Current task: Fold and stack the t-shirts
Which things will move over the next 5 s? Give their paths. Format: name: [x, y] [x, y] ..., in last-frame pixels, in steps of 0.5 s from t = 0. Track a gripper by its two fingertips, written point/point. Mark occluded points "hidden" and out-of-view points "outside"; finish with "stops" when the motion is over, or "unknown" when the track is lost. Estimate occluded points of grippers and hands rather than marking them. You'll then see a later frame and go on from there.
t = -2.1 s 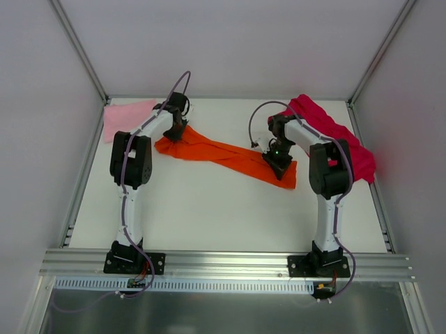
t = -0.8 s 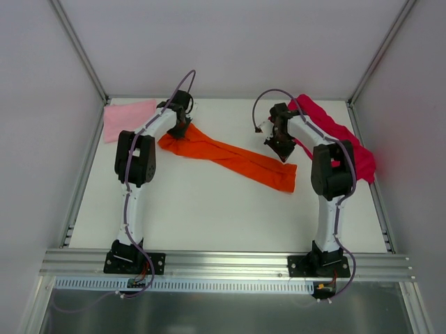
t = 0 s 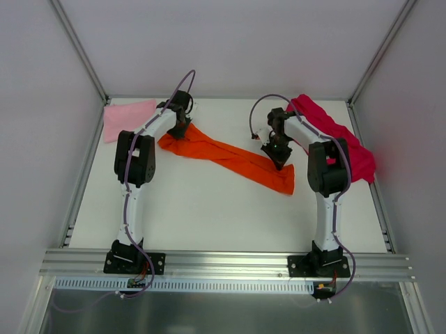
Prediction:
orange t-shirt: [226, 157] [225, 159] [223, 164] [222, 169] [221, 173] [221, 173] [221, 175] stops
left gripper: [179, 138]/[176, 138] [180, 138]/[177, 137] [181, 136]/[178, 135] [191, 137]/[188, 136] [195, 133]/[192, 132] [201, 129]/[198, 127] [206, 127]/[198, 123] [208, 124]/[196, 118] [202, 138]/[190, 131] [200, 157]/[187, 149] [205, 160]/[193, 152]
right gripper: [279, 170]/[281, 168] [275, 176]/[277, 175] [265, 189]/[268, 187] [254, 201]/[257, 200] [246, 211]/[249, 209] [239, 218]/[243, 216] [240, 225]/[242, 214] [243, 220]/[243, 206] [256, 191]/[260, 179] [264, 176]/[269, 164] [264, 176]/[270, 164]

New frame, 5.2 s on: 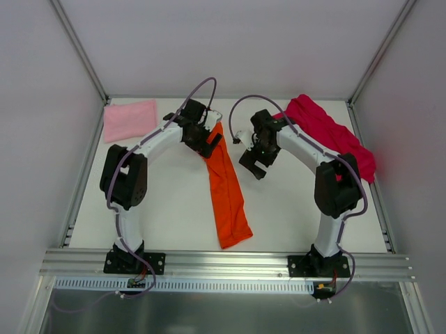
orange t-shirt: [222, 179] [222, 179] [222, 179] [223, 180] [224, 181] [228, 186] [227, 184] stops
left gripper: [208, 157]/[196, 150] [212, 144]/[201, 137] [214, 144]/[202, 137] [212, 141]/[205, 137] [212, 140]/[209, 138] [222, 143]/[219, 141] [220, 129]/[210, 123] [215, 125]/[202, 117] [207, 146]/[194, 138] [197, 160]/[184, 152] [190, 171]/[175, 163]
right gripper: [263, 176]/[270, 164] [265, 184]/[272, 171] [265, 198]/[270, 183] [266, 203]/[271, 188] [267, 203]/[273, 189] [266, 207]/[271, 192] [267, 208]/[272, 193] [269, 208]/[272, 194] [268, 205]/[272, 191] [265, 197]/[269, 183] [268, 211]/[272, 196]

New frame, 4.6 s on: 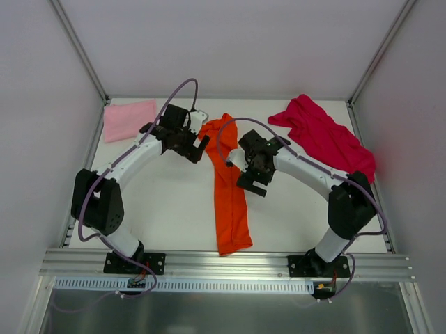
left gripper: [196, 162]/[183, 154] [189, 173]/[174, 164] [183, 180]/[169, 171] [183, 182]/[167, 174] [190, 182]/[173, 174] [188, 181]/[171, 174] [182, 176]/[165, 169] stops
right gripper: [264, 196]/[269, 182] [268, 214]/[271, 199] [265, 233]/[266, 217] [258, 217]/[260, 204] [260, 223]/[263, 208] [258, 215]/[264, 201] [253, 157]/[267, 148] [296, 188]/[308, 180] [295, 226]/[302, 213] [281, 233]/[285, 218] [264, 208]/[269, 197]

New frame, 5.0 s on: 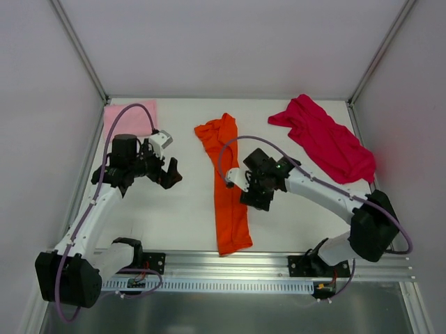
left gripper: [182, 178]/[166, 170] [188, 152]/[171, 147] [194, 159]/[177, 153] [193, 160]/[176, 154] [190, 161]/[173, 155] [189, 164]/[172, 157] [187, 165]/[170, 158] [186, 167]/[169, 160] [187, 170]/[169, 164] [187, 170]/[170, 163] [182, 165]/[165, 158]
right gripper: [266, 210]/[270, 199] [235, 165]/[241, 154] [232, 165]/[235, 162] [233, 181]/[235, 179] [230, 187]/[233, 185] [229, 184]/[232, 183] [228, 176]/[231, 175] [238, 162]/[241, 160] [239, 163]/[242, 161] [245, 181]/[250, 170] [259, 226]/[263, 210]

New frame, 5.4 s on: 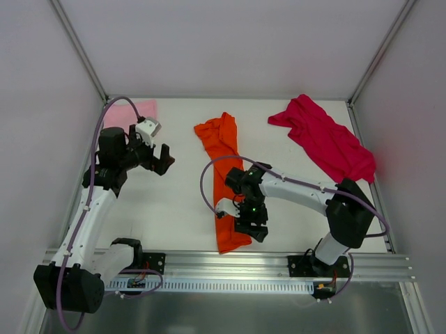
orange t-shirt: [227, 181] [227, 181] [227, 181] [227, 181] [227, 181] [227, 181] [227, 180] [226, 169] [225, 158] [224, 154] [224, 154]
left gripper: [175, 160]/[157, 154] [166, 165]/[149, 161] [164, 166]/[146, 162] [162, 166]/[144, 163] [161, 166]/[143, 163] [159, 164]/[140, 162] stops
right gripper: [262, 240]/[265, 224] [258, 248]/[259, 231] [250, 241]/[248, 227] [245, 239]/[243, 225] [248, 245]/[246, 230] [245, 246]/[242, 231] [234, 239]/[234, 233] [230, 215]/[231, 212] [228, 187]/[230, 184] [229, 173]/[231, 171] [236, 178]/[238, 168]

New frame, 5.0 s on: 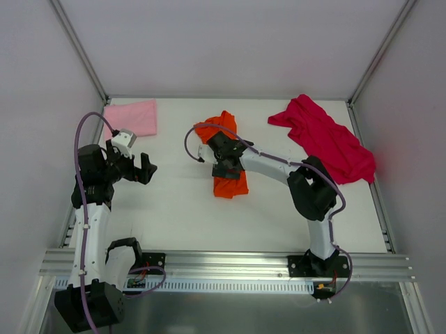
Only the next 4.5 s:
orange t-shirt: [224, 154] [224, 154] [224, 154] [224, 154] [224, 154] [224, 154] [223, 150] [222, 146] [226, 161] [226, 163]
right gripper: [236, 178]/[238, 168] [231, 155]/[237, 145] [250, 181]/[255, 169] [254, 197]/[258, 183] [244, 197]/[246, 184] [239, 199]/[242, 186] [233, 195]/[235, 183] [228, 181]/[230, 178] [235, 196]/[237, 192] [235, 188]/[237, 185]

